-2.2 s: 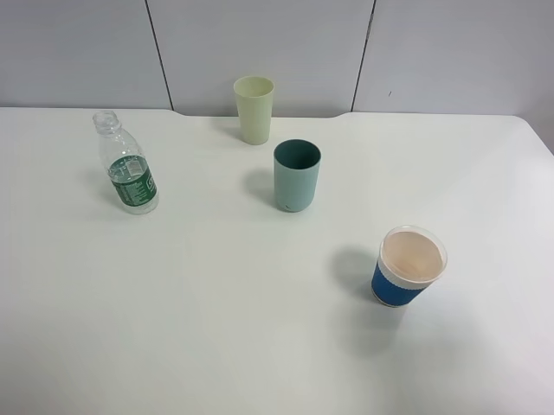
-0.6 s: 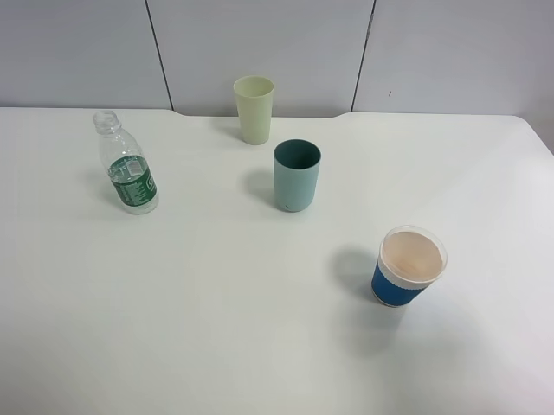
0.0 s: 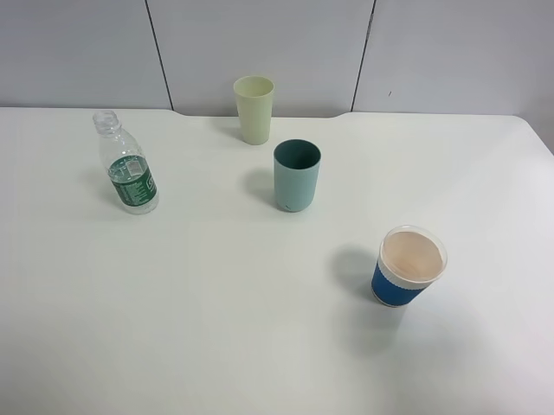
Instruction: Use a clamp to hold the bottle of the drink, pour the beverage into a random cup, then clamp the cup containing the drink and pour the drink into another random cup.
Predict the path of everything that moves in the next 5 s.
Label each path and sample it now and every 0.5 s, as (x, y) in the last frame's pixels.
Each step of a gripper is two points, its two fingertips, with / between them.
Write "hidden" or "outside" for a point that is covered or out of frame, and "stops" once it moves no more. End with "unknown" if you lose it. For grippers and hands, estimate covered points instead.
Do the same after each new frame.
black robot gripper: outside outside outside outside outside outside (540, 124)/(541, 116) (486, 144)/(487, 137) (442, 153)/(444, 147) (404, 162)/(409, 154) (384, 167)/(409, 144)

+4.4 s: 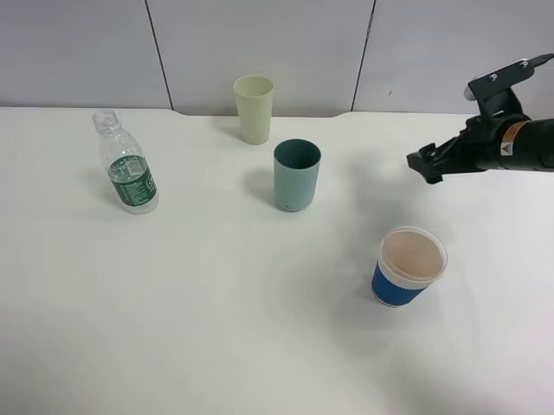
black robot gripper: (408, 161)/(409, 156) (388, 166)/(409, 146) (365, 172)/(396, 138) (354, 184)/(372, 148) (350, 197)/(360, 154) (338, 201)/(345, 153) (319, 207)/(327, 160) (303, 206)/(312, 161) (289, 202)/(299, 158) (282, 194)/(297, 154) (280, 186)/(296, 157)

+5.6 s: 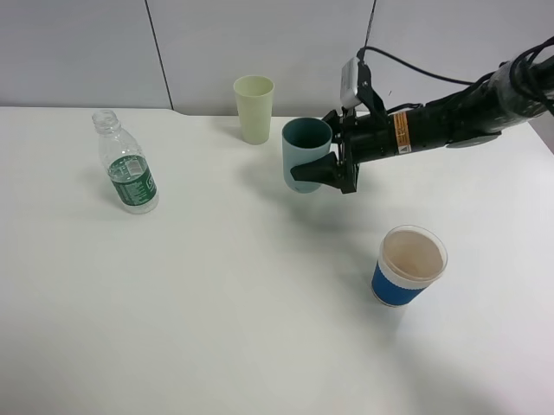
teal cup: (306, 155) (312, 130) (318, 105) (308, 88) (284, 79) (237, 77) (225, 76) (227, 65) (222, 73) (218, 73) (218, 70)
black robot gripper: (291, 173)/(302, 138) (297, 153)/(307, 111) (303, 132)/(312, 83) (286, 106)/(306, 70) (257, 81)/(283, 67) (211, 75)/(237, 67) (202, 65)/(229, 74) (205, 46)/(227, 70) (199, 53)/(223, 79) (195, 51)/(219, 80) (195, 47)/(217, 78)

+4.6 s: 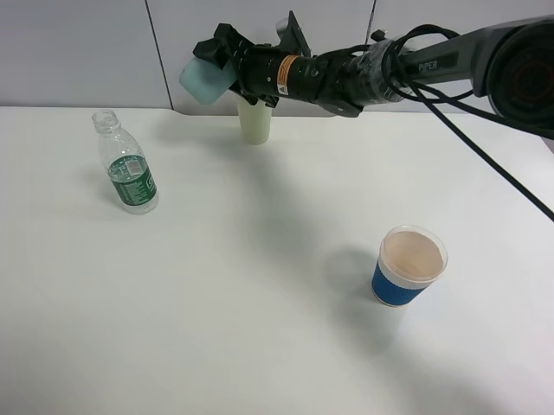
teal cup: (217, 73) (218, 69) (217, 64) (216, 59) (214, 54) (213, 49) (214, 40) (215, 31) (216, 22) (217, 13) (218, 11)
black robot gripper: (194, 50)/(218, 80) (196, 45)/(217, 77) (196, 39)/(216, 75) (195, 33)/(215, 72) (194, 27)/(213, 69) (194, 22)/(211, 65) (198, 14)/(210, 58) (201, 6)/(210, 50) (205, 0)/(209, 42) (207, 0)/(209, 34) (209, 0)/(209, 32)

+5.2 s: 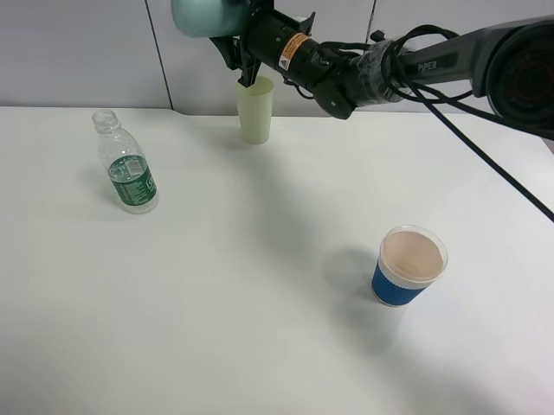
teal cup: (218, 10) (217, 10) (207, 22) (189, 27) (181, 28) (195, 54) (215, 86) (235, 120) (248, 142) (261, 164) (266, 171)
black robot gripper: (209, 0)/(209, 32) (205, 0)/(209, 30) (189, 0)/(206, 36) (162, 1)/(193, 28) (148, 11)/(182, 18) (163, 50)/(200, 39) (187, 98)/(226, 71) (212, 136)/(247, 107) (227, 157)/(259, 127) (242, 178)/(270, 147) (245, 164)/(274, 129)

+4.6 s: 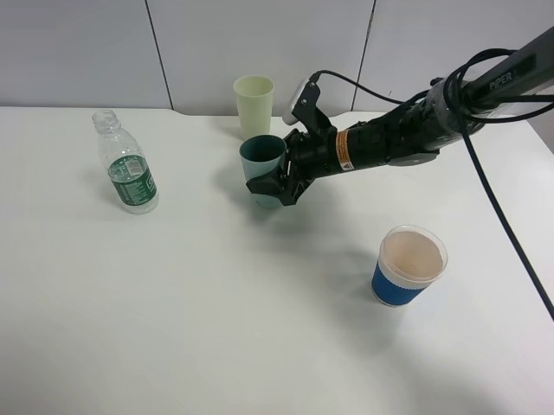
black robot gripper: (247, 184)/(274, 152) (244, 156)/(274, 119) (242, 128)/(275, 87) (250, 86)/(291, 46) (325, 72)/(354, 42) (401, 60)/(416, 41) (474, 49)/(479, 38) outside outside outside outside

